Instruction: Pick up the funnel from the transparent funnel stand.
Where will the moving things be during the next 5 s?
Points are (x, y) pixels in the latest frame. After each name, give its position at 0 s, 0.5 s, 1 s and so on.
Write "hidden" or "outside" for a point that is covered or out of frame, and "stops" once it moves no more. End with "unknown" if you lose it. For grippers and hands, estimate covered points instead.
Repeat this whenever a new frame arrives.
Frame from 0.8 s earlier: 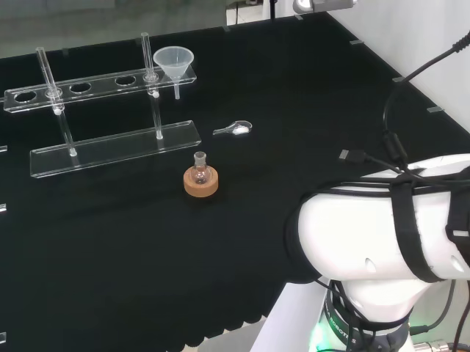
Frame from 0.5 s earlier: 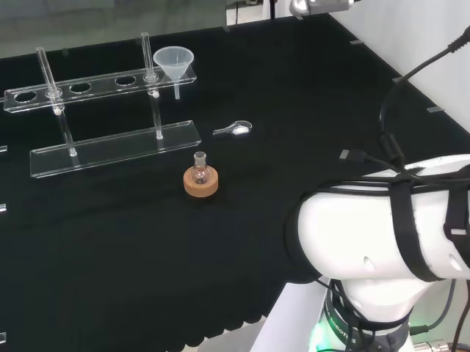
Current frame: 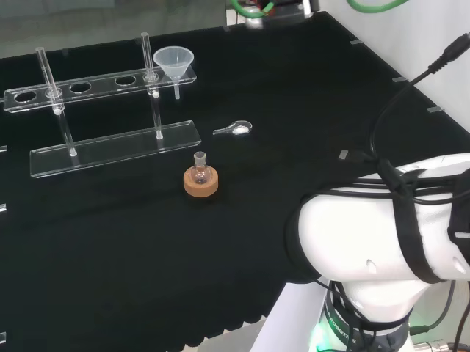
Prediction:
robot's hand: outside outside outside outside outside (158, 6) (148, 31) (150, 42) (153, 44) (157, 53) (147, 44)

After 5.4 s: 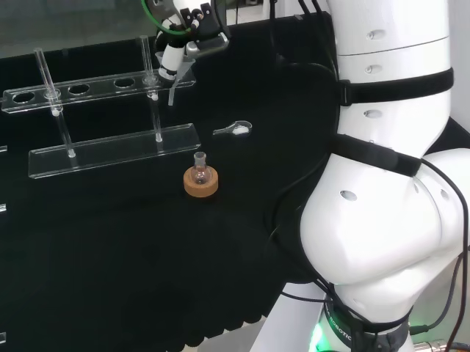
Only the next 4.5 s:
translucent plastic funnel: (175, 70) (175, 69) (174, 69) (174, 67) (177, 65) (177, 44) (175, 28) (173, 30) (175, 45) (180, 62)
robot's hand: (150, 58) (144, 50) (147, 52) (150, 58) (158, 62) (155, 32) (152, 17) (151, 18) (146, 37) (160, 57)

